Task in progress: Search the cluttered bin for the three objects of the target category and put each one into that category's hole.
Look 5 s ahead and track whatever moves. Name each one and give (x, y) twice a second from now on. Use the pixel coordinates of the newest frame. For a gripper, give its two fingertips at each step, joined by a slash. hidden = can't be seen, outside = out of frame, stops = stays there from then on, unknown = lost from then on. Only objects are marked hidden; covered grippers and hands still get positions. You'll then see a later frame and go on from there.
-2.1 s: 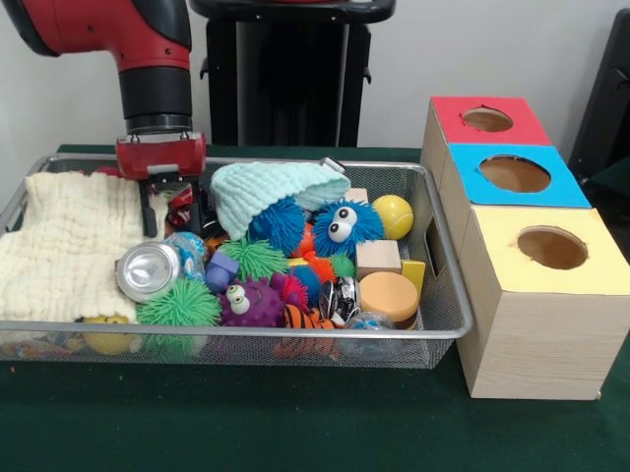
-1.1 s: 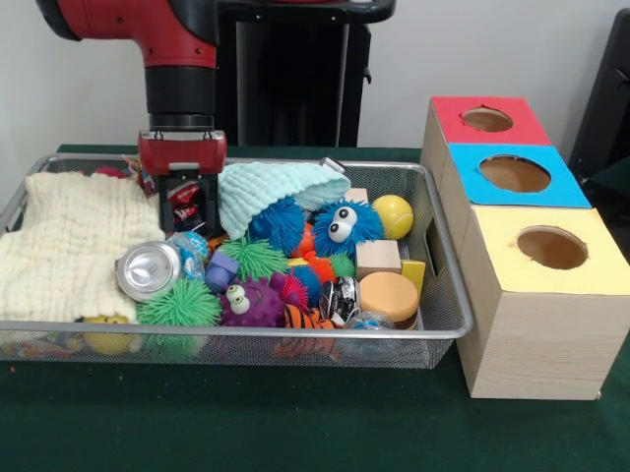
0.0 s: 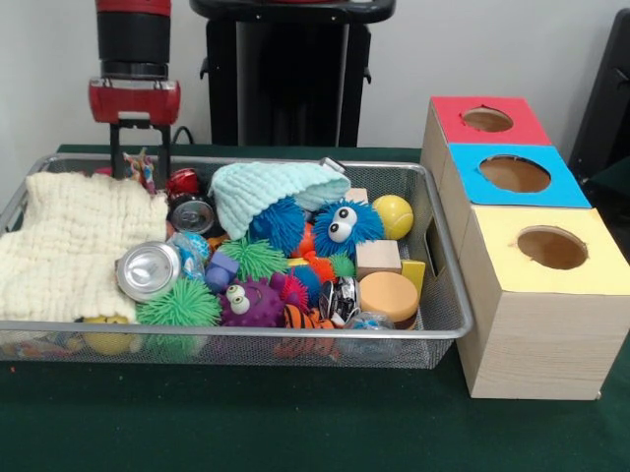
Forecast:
crushed clear plastic bottle with blue label: (185, 259) (185, 259) (185, 259) (185, 259) (184, 262) (180, 266) (171, 260) (172, 255) stops
crushed silver can: (149, 271) (149, 271) (149, 271) (149, 271) (146, 274) (138, 276) (120, 272) (123, 272) (125, 272) (126, 272) (133, 272)
gripper: (146, 172)/(112, 171) (143, 166)/(108, 164) (156, 169)/(121, 169) (192, 187)/(158, 190) (215, 224)/(179, 229) (204, 245)/(164, 249) (186, 257)/(145, 260) (193, 262)/(152, 265) (199, 266)/(159, 269) (204, 270)/(164, 273) (210, 258)/(169, 264)

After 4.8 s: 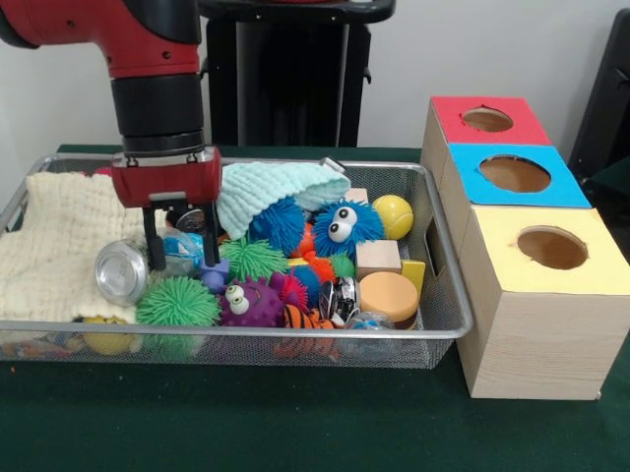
crushed silver can: (125, 272) (145, 272) stops
gripper: (203, 269)/(163, 273) (213, 256)/(172, 263) (236, 242)/(198, 255) (244, 250)/(210, 263) (243, 255)/(212, 268) (267, 251)/(240, 264) (270, 244)/(244, 256) (265, 244)/(238, 256) (226, 242)/(196, 253) (230, 243)/(200, 253) (233, 247)/(205, 258)

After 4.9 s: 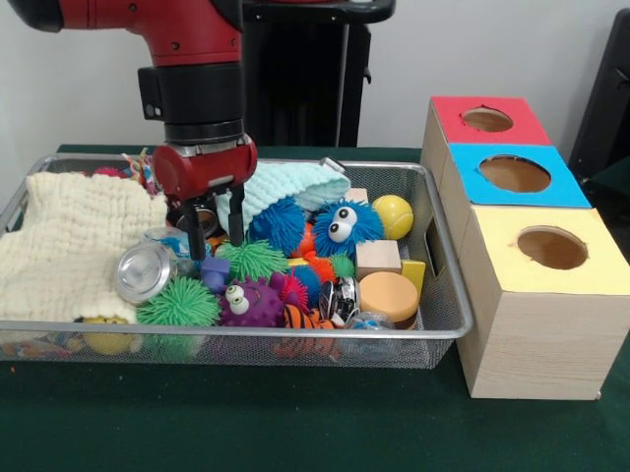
crushed clear plastic bottle with blue label: (171, 252) (170, 252) (152, 250) (148, 246) (149, 242) (150, 239) (150, 239) (156, 240) (156, 238) (152, 237) (150, 237)
gripper: (231, 248)/(204, 259) (225, 254)/(199, 266) (205, 251)/(179, 262) (199, 242)/(171, 253) (181, 224)/(153, 235) (160, 218)/(133, 230) (169, 224)/(145, 236) (178, 226)/(155, 238) (176, 226)/(153, 238) (161, 223)/(136, 235) (139, 217)/(111, 228)

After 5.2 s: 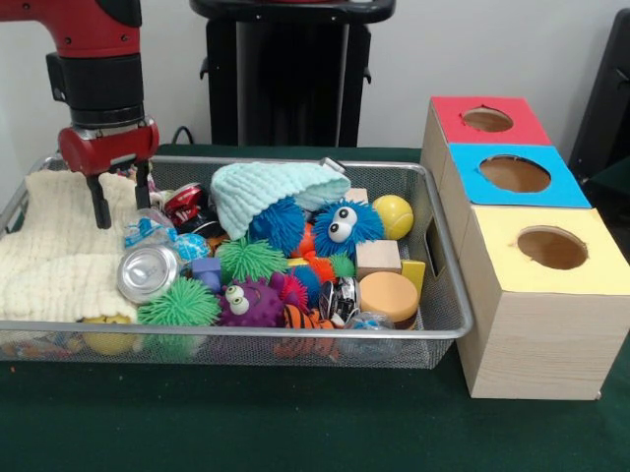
gripper: (136, 216)/(109, 227) (138, 216)/(111, 227) (140, 216)/(112, 227) (155, 216)/(129, 227) (172, 213)/(147, 225) (176, 213)/(152, 225) (171, 212)/(147, 224) (168, 211)/(143, 223) (167, 211)/(142, 222) (159, 208)/(132, 219) (149, 212)/(145, 214)

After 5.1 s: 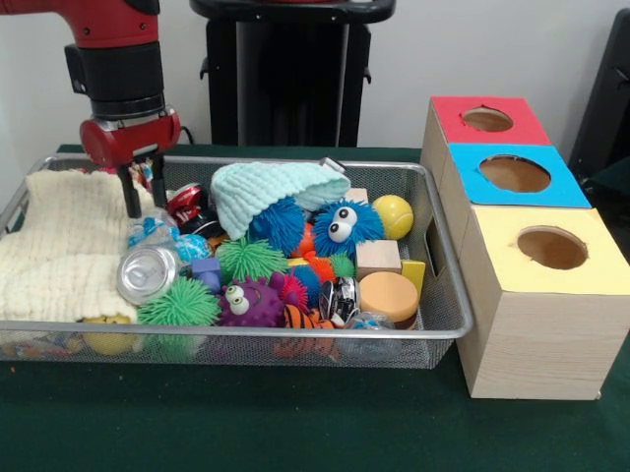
crushed clear plastic bottle with blue label: (153, 236) (151, 238) (156, 239) (157, 238) (159, 237) (159, 238) (159, 237) (158, 230) (156, 214) (165, 187) (195, 153)
crushed silver can: (148, 274) (148, 274) (148, 275) (147, 276) (147, 277) (147, 277) (147, 277) (147, 277) (150, 275) (161, 268) (161, 268)
gripper: (149, 212)/(144, 214) (170, 209)/(144, 221) (183, 211)/(158, 224) (184, 211)/(159, 224) (172, 217)/(172, 217) (172, 217)/(172, 217) (172, 217)/(172, 217) (171, 206)/(171, 206) (170, 186)/(170, 186) (178, 158)/(178, 158) (206, 115)/(206, 115)

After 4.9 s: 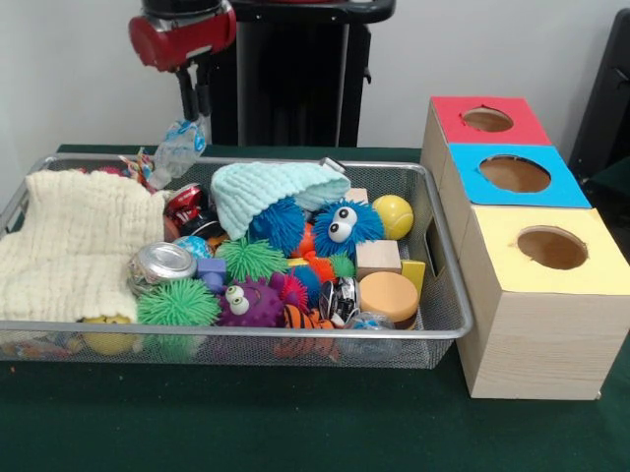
crushed clear plastic bottle with blue label: (179, 152) (256, 154) (315, 157) (377, 154) (401, 151) (393, 145) (393, 144) (414, 150) (438, 157) (449, 163) (486, 125)
gripper: (202, 116)/(202, 116) (277, 122)/(277, 122) (337, 130)/(337, 130) (403, 124)/(403, 124) (426, 124)/(426, 124) (423, 121)/(423, 121) (414, 123)/(414, 123) (449, 133)/(449, 133) (475, 141)/(475, 141) (481, 145)/(481, 145) (523, 97)/(523, 97)

